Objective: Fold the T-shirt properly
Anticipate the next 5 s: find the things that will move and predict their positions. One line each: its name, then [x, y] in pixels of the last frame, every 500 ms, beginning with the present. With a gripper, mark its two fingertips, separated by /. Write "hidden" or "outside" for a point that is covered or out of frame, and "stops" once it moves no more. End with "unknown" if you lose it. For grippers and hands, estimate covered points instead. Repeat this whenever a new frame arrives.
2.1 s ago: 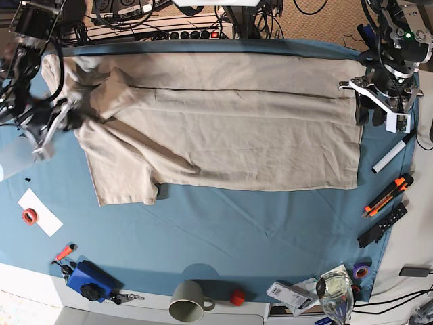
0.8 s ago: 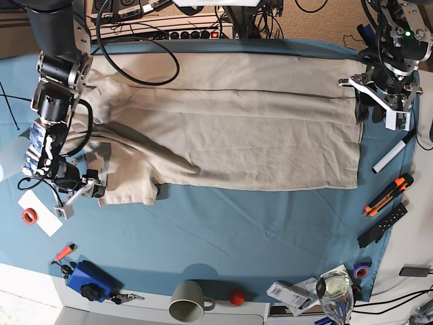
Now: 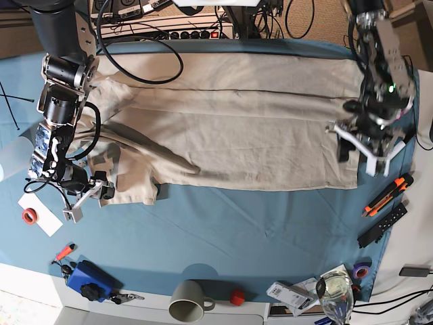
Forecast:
beige T-shirt: [206, 122] [206, 122] [206, 122] [206, 122] [205, 124] [203, 127] [199, 124] [201, 118] [204, 110] [202, 101] [203, 97]
robot's left gripper: [359, 164]/[340, 163] [357, 187]/[339, 188] [356, 178]/[339, 180] [336, 179]/[335, 180] [346, 190]/[345, 190] [346, 188]/[344, 188] [346, 169]/[345, 170] [367, 174]/[366, 174] [365, 158]/[364, 157] [359, 133]/[358, 133] [347, 123]/[346, 122]
robot's right gripper: [115, 182]/[103, 181] [116, 182]/[104, 181] [116, 181]/[104, 180] [109, 179]/[109, 179] [96, 199]/[95, 199] [82, 206]/[81, 206] [70, 204]/[69, 204] [79, 184]/[78, 185] [73, 158]/[73, 158] [66, 134]/[65, 134] [62, 103]/[61, 103]

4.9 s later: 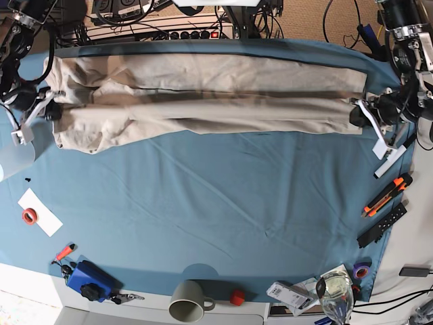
beige T-shirt: [203, 97] [201, 96] [199, 96] [198, 95] [198, 95] [198, 95] [198, 95] [198, 95] [215, 95] [216, 97] [201, 96]
robot's left gripper: [351, 124]/[350, 124] [359, 111]/[358, 111] [359, 99]/[358, 99] [353, 97]/[342, 95] [372, 106]/[351, 102] [364, 101]/[344, 102] [357, 98]/[340, 101] [336, 93]/[334, 93] [363, 103]/[361, 103] [353, 114]/[351, 114] [295, 101]/[293, 100]
robot's right gripper: [60, 108]/[59, 109] [76, 88]/[75, 88] [81, 76]/[80, 76] [86, 61]/[79, 63] [87, 61]/[81, 63] [90, 63]/[84, 65] [90, 63]/[84, 65] [90, 64]/[84, 65] [89, 68]/[83, 69] [86, 86]/[80, 88] [87, 87]/[81, 88]

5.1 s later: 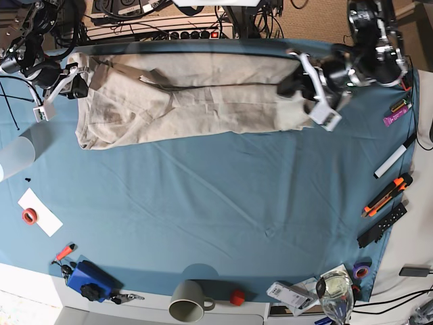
beige T-shirt: [198, 96] [181, 97] [178, 97] [178, 97] [178, 97] [178, 97] [178, 97] [178, 97] [181, 97] [169, 102] [149, 113]
robot's left gripper: [281, 96]/[279, 95] [223, 96]/[221, 95] [213, 106]/[197, 93] [222, 107]/[205, 95] [244, 83]/[232, 76] [242, 76]/[230, 69] [242, 77]/[230, 70] stops
robot's right gripper: [87, 87]/[81, 88] [87, 87]/[81, 88] [87, 87]/[81, 88] [87, 88]/[81, 89] [89, 96]/[83, 98] [88, 93]/[70, 98] [91, 94]/[75, 95] [104, 98]/[91, 99] [123, 95]/[113, 97] [70, 127]/[67, 127] [73, 142]/[70, 142]

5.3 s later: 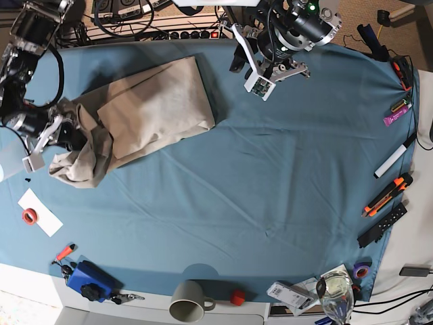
beige T-shirt: [137, 119] [153, 114] [164, 110] [160, 110] [162, 111] [162, 111] [163, 111] [165, 111] [163, 110] stops
robot's left gripper: [243, 78]/[231, 72] [242, 75]/[230, 68] [228, 67]/[217, 60] [228, 64]/[216, 57] [207, 52]/[197, 43] [203, 59]/[192, 49] [203, 59]/[192, 49] [202, 59]/[192, 49] [258, 97]/[245, 91] [318, 97]/[307, 94] [356, 65]/[356, 65]
robot's right gripper: [86, 140]/[84, 140] [126, 127]/[124, 128] [154, 115]/[152, 116] [160, 119]/[154, 126] [158, 133]/[152, 141] [149, 109]/[141, 115] [159, 82]/[152, 87] [162, 109]/[154, 116] [157, 106]/[149, 112] [128, 84]/[119, 89] [107, 65]/[106, 65]

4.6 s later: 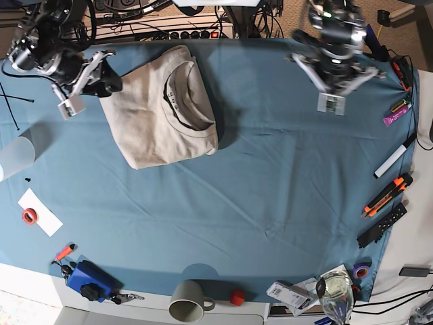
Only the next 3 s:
robot's left gripper: [334, 98]/[329, 98] [355, 51]/[354, 51] [339, 10]/[339, 10] outside outside [314, 8]/[314, 8] [302, 24]/[302, 24]
robot's right gripper: [120, 81]/[111, 87] [110, 54]/[109, 55] [119, 8]/[119, 8] outside outside [148, 5]/[148, 5] [158, 26]/[157, 27]

